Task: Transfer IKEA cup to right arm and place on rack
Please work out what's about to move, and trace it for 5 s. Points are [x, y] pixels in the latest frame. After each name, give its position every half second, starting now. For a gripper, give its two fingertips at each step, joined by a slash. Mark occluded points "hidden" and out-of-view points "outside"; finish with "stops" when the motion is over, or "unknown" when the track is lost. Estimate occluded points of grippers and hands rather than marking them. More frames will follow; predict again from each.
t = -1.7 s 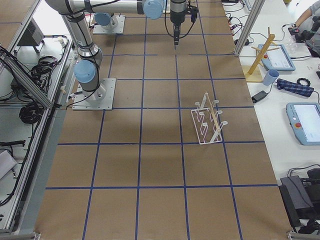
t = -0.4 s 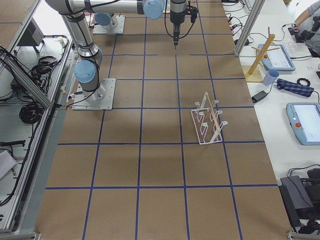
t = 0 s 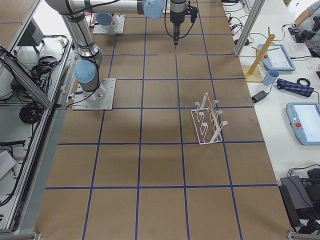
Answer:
robot's left gripper: outside outside outside outside outside outside outside/[165, 1] [168, 0]/[164, 3] [166, 4]/[165, 4] [167, 1]/[167, 1] outside

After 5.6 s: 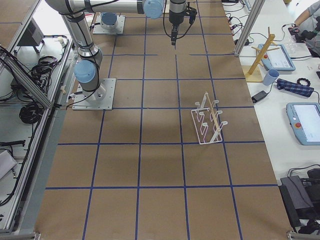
robot's left gripper: [175, 5]/[175, 5] [173, 12]/[173, 12] [172, 12]/[172, 12] [168, 8]/[168, 8] [167, 6]/[167, 5] [165, 7]/[165, 7] [165, 7]/[165, 6] [164, 8]/[164, 8] [165, 6]/[165, 6] [165, 6]/[165, 5] [165, 4]/[165, 3]
robot's right gripper: [175, 35]/[173, 45] [173, 34]/[175, 45] [174, 23]/[180, 35] outside/[181, 13] outside/[180, 9] outside/[173, 11] outside/[169, 9] outside/[173, 9] outside/[174, 6] outside outside

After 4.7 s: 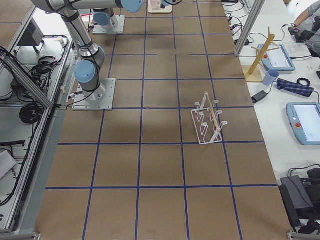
light blue cup: [166, 4] [166, 4] [166, 4] [166, 4] [166, 4] [166, 4] [166, 4] [166, 4] [166, 6] [167, 9] [169, 18]
robot's left gripper: [165, 5]/[165, 4] [165, 2]/[165, 2] [165, 2]/[165, 2] [166, 3]/[166, 2] [166, 3]/[166, 2] [166, 3]/[166, 2] [166, 3]/[166, 2] [165, 9]/outside [166, 12]/outside [168, 13]/[172, 0] [170, 15]/[174, 7]
robot's right gripper: outside outside outside outside outside outside outside outside outside [160, 3]/[171, 3] [163, 18]/[174, 19]

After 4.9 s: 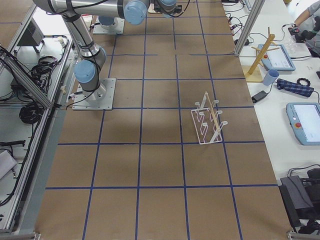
light blue cup: [167, 12] [173, 40] [179, 68] [184, 83] [188, 91] [192, 100] [194, 102] [195, 104] [195, 106] [195, 108] [195, 109]
robot's left gripper: [169, 15]/[174, 6] [171, 12]/[175, 10] [169, 3]/[172, 7] outside outside outside stops
robot's right gripper: [162, 13]/[173, 14] [165, 36]/[176, 37] [170, 64]/[182, 65] [181, 88]/[192, 90] [183, 99]/[195, 100] [187, 100]/[199, 102] [189, 101]/[201, 102] [190, 102]/[201, 104] [190, 102]/[202, 104] [193, 97]/[210, 100] [189, 81]/[205, 85]

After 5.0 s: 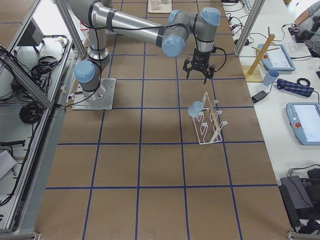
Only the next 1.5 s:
robot's right gripper: [188, 79]/[204, 84] [174, 48]/[186, 55] [166, 34]/[171, 43] [178, 32]/[181, 42]

